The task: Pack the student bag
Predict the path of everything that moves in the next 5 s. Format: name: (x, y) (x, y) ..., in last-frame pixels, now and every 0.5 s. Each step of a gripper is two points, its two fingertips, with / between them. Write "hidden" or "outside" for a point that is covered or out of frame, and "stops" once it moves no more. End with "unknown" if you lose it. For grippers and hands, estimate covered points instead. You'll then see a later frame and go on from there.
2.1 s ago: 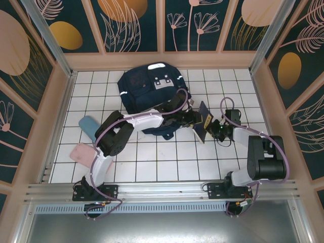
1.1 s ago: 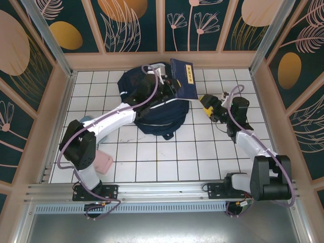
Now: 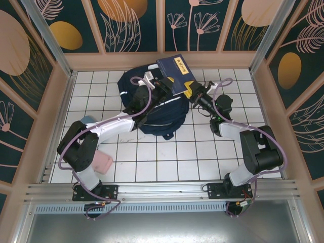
dark blue book with yellow label: (177, 74) (188, 80) (205, 91) (205, 102) (205, 103) (205, 103) (198, 103) (182, 104) hidden hidden hidden
robot's left gripper: (172, 80)/(172, 79) (162, 89)/(169, 81) (164, 102)/(177, 104) (164, 106)/(174, 112) (164, 106)/(170, 110) (167, 104)/(167, 104) (162, 88)/(162, 88) (163, 87)/(164, 87) (164, 87)/(164, 87) (164, 86)/(164, 87) (162, 85)/(168, 86)
robot's right gripper: (186, 82)/(185, 85) (193, 88)/(193, 88) (209, 102)/(209, 103) (208, 108)/(209, 109) (208, 108)/(209, 109) (209, 110)/(210, 111) (205, 110)/(205, 110) (188, 114)/(188, 115) (174, 99)/(175, 100) (165, 91)/(167, 96) (178, 105)/(183, 114)

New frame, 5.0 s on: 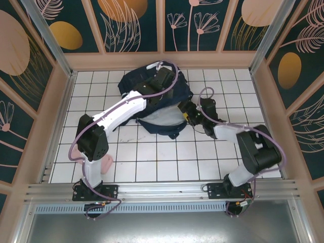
navy blue backpack: (155, 98) (156, 98) (156, 98) (159, 97) (164, 95) stops
robot's left gripper: (162, 85)/(168, 86) (132, 95)/(145, 93) (122, 117)/(134, 113) (125, 121)/(135, 118) (135, 120)/(144, 118) (127, 114)/(138, 109) (116, 118)/(127, 110) (115, 118)/(127, 111) (115, 116)/(127, 109) (120, 116)/(130, 109) (140, 118)/(146, 111)
robot's right gripper: (179, 106)/(184, 114) (190, 107)/(196, 114) (172, 107)/(177, 112) (175, 106)/(175, 107) (191, 96)/(196, 99) (166, 112)/(173, 114) (155, 128)/(160, 130) (153, 121)/(157, 124) (157, 121)/(160, 124) (158, 122)/(159, 122) (159, 122)/(159, 122)

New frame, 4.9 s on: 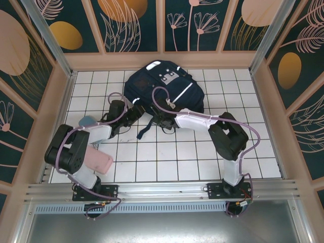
navy blue backpack: (165, 94) (165, 94) (165, 94) (165, 94) (165, 95) (166, 95) (166, 95) (166, 95) (162, 96) (157, 97) (156, 97)
robot's left gripper: (136, 116)/(143, 110) (148, 116)/(152, 112) (150, 113)/(150, 113) (149, 113)/(150, 112) (154, 112)/(154, 112) (154, 112)/(154, 112) (154, 113)/(155, 113) (153, 113)/(153, 113) (139, 112)/(143, 109) (131, 119)/(138, 112) (141, 121)/(145, 116)
robot's right gripper: (159, 121)/(159, 121) (159, 121)/(160, 121) (167, 124)/(167, 124) (169, 129)/(174, 129) (160, 123)/(166, 125) (165, 121)/(168, 122) (173, 123)/(173, 123) (191, 122)/(191, 122) (178, 124)/(178, 124) (156, 126)/(156, 126) (156, 127)/(156, 127)

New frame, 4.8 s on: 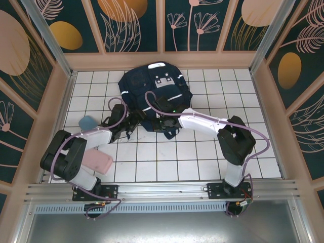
navy blue backpack: (156, 97) (156, 98) (156, 98) (154, 98) (152, 99) (152, 99) (152, 99) (152, 99) (152, 99) (151, 99) (149, 99)
robot's left gripper: (138, 122)/(144, 115) (144, 121)/(145, 120) (145, 122)/(145, 122) (142, 121)/(142, 121) (124, 117)/(131, 110) (136, 124)/(141, 117) (139, 125)/(142, 121) (141, 123)/(141, 123) (140, 123)/(141, 122) (125, 123)/(131, 116) (136, 127)/(140, 120)
robot's right gripper: (156, 126)/(156, 126) (161, 129)/(161, 129) (175, 126)/(175, 126) (182, 121)/(182, 121) (160, 125)/(161, 125) (158, 124)/(158, 124) (161, 128)/(162, 128) (173, 125)/(174, 125) (184, 116)/(184, 116) (167, 124)/(168, 124) (161, 125)/(161, 125)

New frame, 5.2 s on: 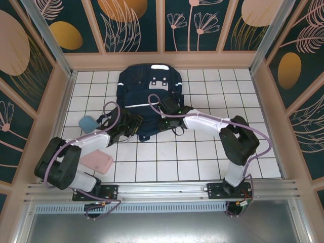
navy blue backpack: (149, 100) (149, 100) (149, 99) (149, 99) (149, 98) (152, 99) (157, 100) (159, 101) stops
robot's left gripper: (138, 126)/(141, 120) (139, 123)/(139, 123) (139, 122)/(139, 122) (138, 123)/(138, 123) (138, 123)/(139, 122) (130, 126)/(136, 118) (131, 116)/(139, 108) (131, 116)/(140, 109) stops
robot's right gripper: (161, 125)/(161, 125) (172, 123)/(172, 123) (182, 111)/(182, 111) (182, 105)/(182, 105) (183, 104)/(183, 104) (196, 107)/(196, 107) (197, 100)/(207, 102) (184, 92)/(190, 94) (185, 88)/(189, 92) (185, 88)/(188, 92) (185, 88)/(186, 92)

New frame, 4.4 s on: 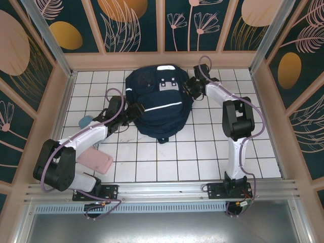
navy blue backpack: (159, 101) (159, 101) (159, 100) (161, 101) (163, 102) (166, 103) (167, 104) (167, 104) (167, 104) (166, 104) (163, 102)
robot's left gripper: (132, 116)/(141, 109) (132, 117)/(141, 110) (132, 117)/(141, 110) (137, 114)/(146, 109) (157, 106)/(163, 103) (159, 105)/(164, 102) (159, 104)/(165, 101) (150, 109)/(157, 106) (149, 114)/(155, 110) (150, 116)/(156, 112) (156, 124)/(162, 120)
robot's right gripper: (185, 88)/(187, 91) (185, 88)/(187, 92) (185, 88)/(186, 91) (188, 96)/(188, 96) (189, 109)/(189, 109) (183, 120)/(184, 122) (187, 112)/(193, 118) (183, 113)/(187, 116) (180, 109)/(184, 112) (180, 109)/(183, 111) (174, 104)/(174, 104)

